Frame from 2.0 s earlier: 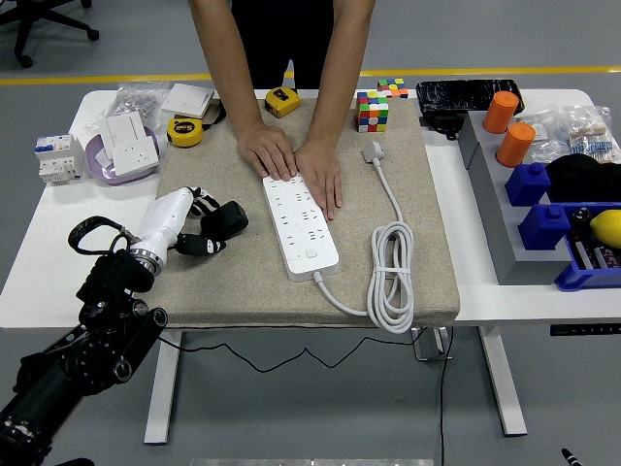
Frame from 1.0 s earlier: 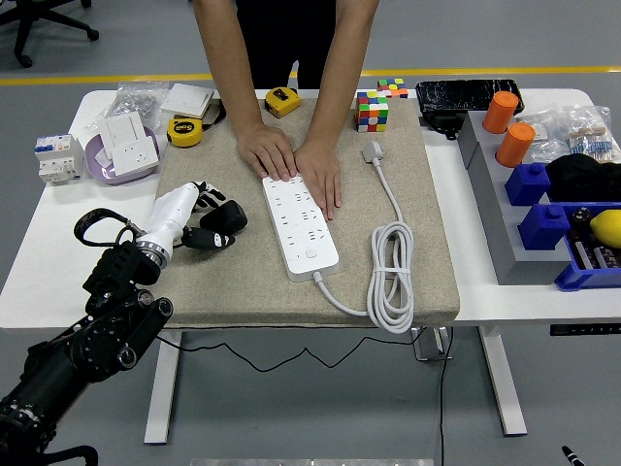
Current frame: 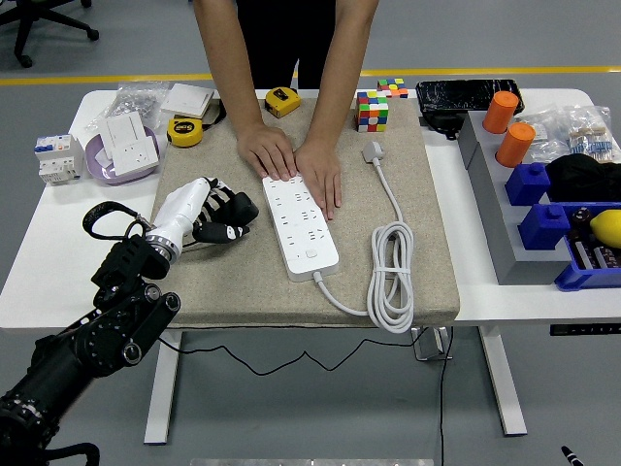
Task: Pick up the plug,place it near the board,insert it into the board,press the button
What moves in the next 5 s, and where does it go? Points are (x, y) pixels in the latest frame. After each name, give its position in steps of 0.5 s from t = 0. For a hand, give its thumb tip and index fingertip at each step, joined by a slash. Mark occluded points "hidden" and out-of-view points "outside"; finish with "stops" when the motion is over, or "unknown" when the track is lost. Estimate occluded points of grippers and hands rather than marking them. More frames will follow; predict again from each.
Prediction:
black power adapter plug: (236, 212) (278, 197) (279, 200) (278, 201) (275, 203) (275, 209) (278, 209) (275, 210) stops
left robot hand: (247, 229)/(235, 197) (286, 216)/(275, 180) (287, 219)/(276, 183) (286, 220)/(276, 183) (283, 221)/(275, 185) (282, 228)/(275, 192) (286, 228)/(278, 192) (283, 230)/(275, 194) stops

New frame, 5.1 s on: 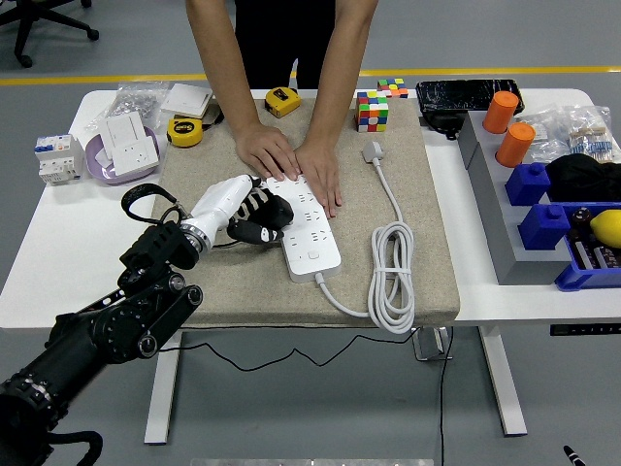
left robot hand: (281, 234)/(273, 197) (279, 233)/(271, 196) (278, 236)/(269, 198) (279, 237)/(270, 199) (279, 244)/(271, 203) (297, 238)/(285, 200) (299, 169)/(283, 151) (263, 117)/(259, 103) (234, 192)/(237, 184) (275, 252)/(257, 236) (293, 247)/(275, 224)
right robot hand: (555, 464)/(566, 447) (555, 464)/(566, 446) (555, 464)/(566, 446) (556, 464)/(567, 446) (556, 464)/(567, 445) (555, 464)/(566, 444) (555, 464)/(566, 444) (557, 464)/(568, 449) (563, 464)/(573, 454) stops

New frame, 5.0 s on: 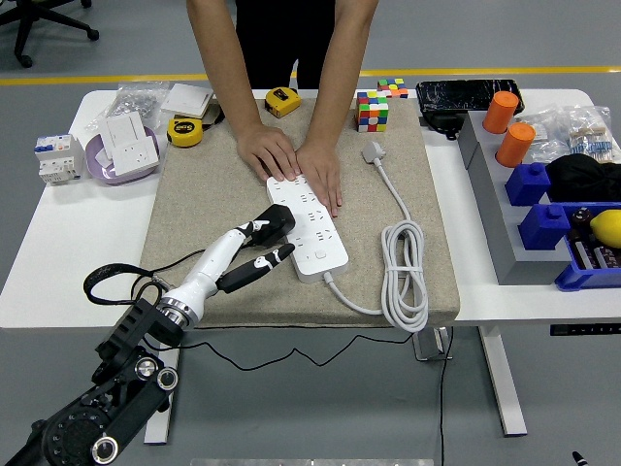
black power adapter plug: (272, 224) (276, 220) stops
left robot hand: (293, 247)/(275, 224) (313, 243)/(293, 217) (321, 245)/(302, 217) (329, 234)/(307, 200) (318, 242)/(290, 206) (327, 249)/(298, 212) (341, 254)/(318, 219) (387, 259)/(368, 215) (343, 282)/(358, 240) (315, 281)/(332, 249) (308, 283)/(323, 253)

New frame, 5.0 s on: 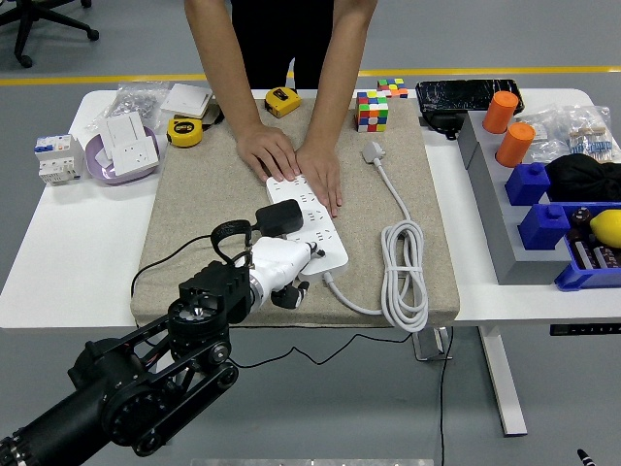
left robot hand: (308, 283)/(323, 253) (306, 283)/(322, 253) (341, 282)/(356, 252) (378, 278)/(374, 217) (353, 269)/(348, 212) (310, 275)/(322, 241) (287, 276)/(305, 240) (300, 281)/(319, 244) (302, 288)/(321, 253) stops
right robot hand: (569, 464)/(579, 450) (569, 464)/(579, 451) (580, 464)/(590, 451) outside outside outside (594, 464)/(604, 443) (587, 464)/(598, 440) stops

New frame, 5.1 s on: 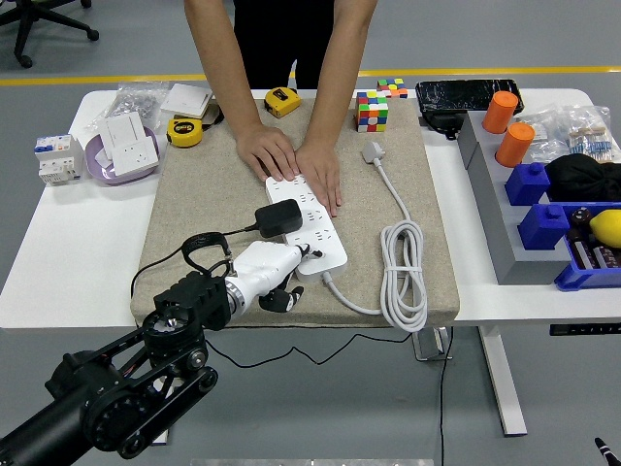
left robot hand: (302, 288)/(321, 254) (311, 282)/(329, 246) (320, 235)/(331, 203) (257, 164)/(257, 124) (118, 133)/(149, 88) (88, 104)/(132, 101) (185, 138)/(170, 123) (279, 195)/(245, 140) (282, 222)/(257, 168) (292, 233)/(271, 183) (290, 241)/(276, 193)
human hand on the left: (290, 152)/(298, 174) (290, 152)/(298, 174) (287, 147)/(290, 164) (296, 196)/(301, 219) (298, 199)/(302, 223) (295, 189)/(299, 213) (284, 150)/(287, 171) (290, 149)/(294, 170) stops
human hand on the right: (295, 167)/(325, 206) (295, 167)/(325, 206) (292, 166)/(325, 206) (281, 167)/(307, 196) (278, 169)/(315, 211) (279, 169)/(317, 209) (284, 167)/(324, 202) (292, 166)/(325, 204) stops

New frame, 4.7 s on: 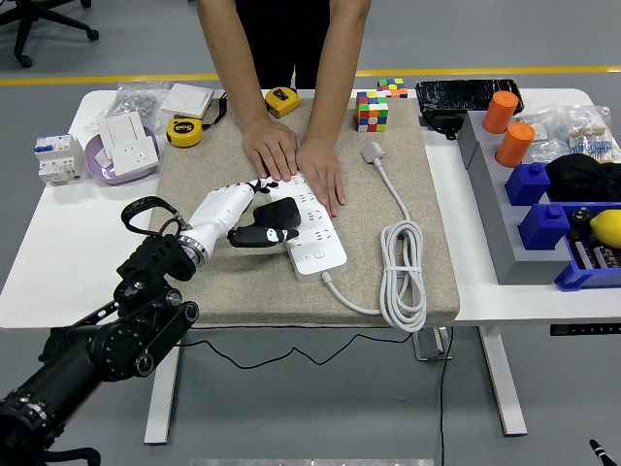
black power adapter plug: (278, 217) (278, 217) (278, 217) (278, 217) (278, 217) (280, 215) (280, 215) (278, 214) (276, 202) (253, 175) (228, 183)
left robot hand: (298, 233)/(278, 184) (284, 247)/(275, 198) (285, 240)/(277, 196) (285, 238)/(274, 199) (282, 235)/(272, 201) (283, 233)/(272, 200) (283, 232)/(272, 200) (282, 231)/(271, 201) (281, 219)/(266, 189) (262, 194)/(242, 164) (236, 201)/(217, 170)

